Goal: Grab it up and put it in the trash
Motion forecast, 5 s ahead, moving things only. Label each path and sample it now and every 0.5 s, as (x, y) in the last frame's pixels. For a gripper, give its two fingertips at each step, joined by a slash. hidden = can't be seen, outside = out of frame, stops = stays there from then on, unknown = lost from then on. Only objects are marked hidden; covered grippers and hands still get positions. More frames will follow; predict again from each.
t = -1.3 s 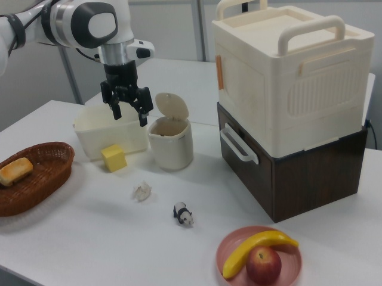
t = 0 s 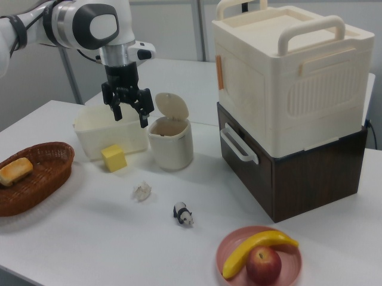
crumpled white paper: (142, 191) (142, 191) (142, 191) (142, 191) (141, 191) (141, 190) (144, 165) (147, 140) (164, 125) hidden hidden
gripper: (144, 126)/(120, 120) (145, 130)/(121, 125) (148, 161)/(124, 155) (148, 179)/(124, 173) (151, 188)/(128, 184) (148, 195)/(131, 192) (148, 186)/(140, 184) (152, 140)/(144, 139) (169, 121)/(160, 119) (179, 116)/(160, 112) (154, 132)/(134, 128)

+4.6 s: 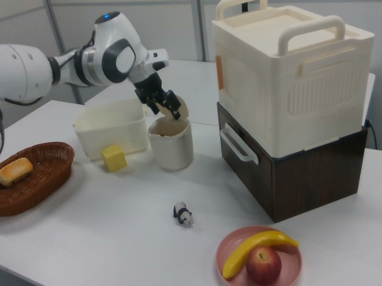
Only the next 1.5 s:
gripper: (178, 117)/(158, 113) (151, 132)/(131, 128) (156, 131)/(133, 127) (157, 131)/(133, 127)

